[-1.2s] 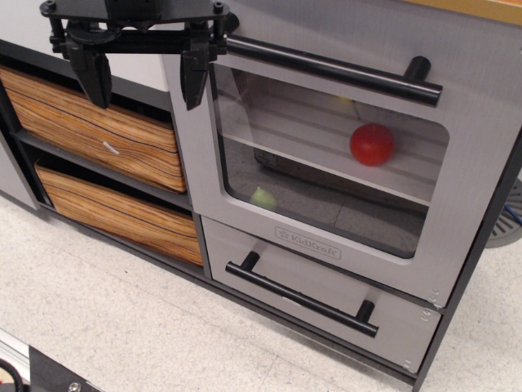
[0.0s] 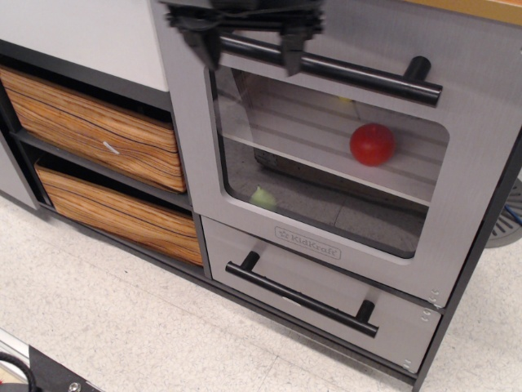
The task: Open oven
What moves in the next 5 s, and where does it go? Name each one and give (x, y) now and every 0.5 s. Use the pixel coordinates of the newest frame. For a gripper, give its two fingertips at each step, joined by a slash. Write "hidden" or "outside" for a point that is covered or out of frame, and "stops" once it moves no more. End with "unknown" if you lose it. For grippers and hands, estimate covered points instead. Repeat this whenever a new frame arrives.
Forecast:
grey oven door with window: (326, 145) (326, 145) (326, 145) (321, 147) (310, 150) (299, 154) (296, 158) (294, 167) (292, 173) (293, 178) (295, 214)
black robot gripper: (214, 71)/(291, 76) (255, 61)/(329, 72) (280, 52)/(352, 65) (271, 58)/(343, 69) (251, 64)/(324, 76) (207, 61)/(283, 76) (106, 120)/(182, 140) (35, 162)/(97, 186) (0, 148)/(50, 172) (0, 141)/(49, 164) (12, 189)/(67, 210)

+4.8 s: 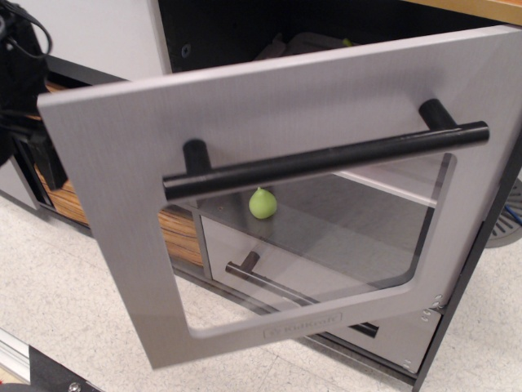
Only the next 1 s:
grey oven door with window: (292, 198) (300, 238) (312, 265)
black robot gripper: (0, 169)/(55, 190) (31, 220)/(85, 239) (91, 263)/(145, 282)

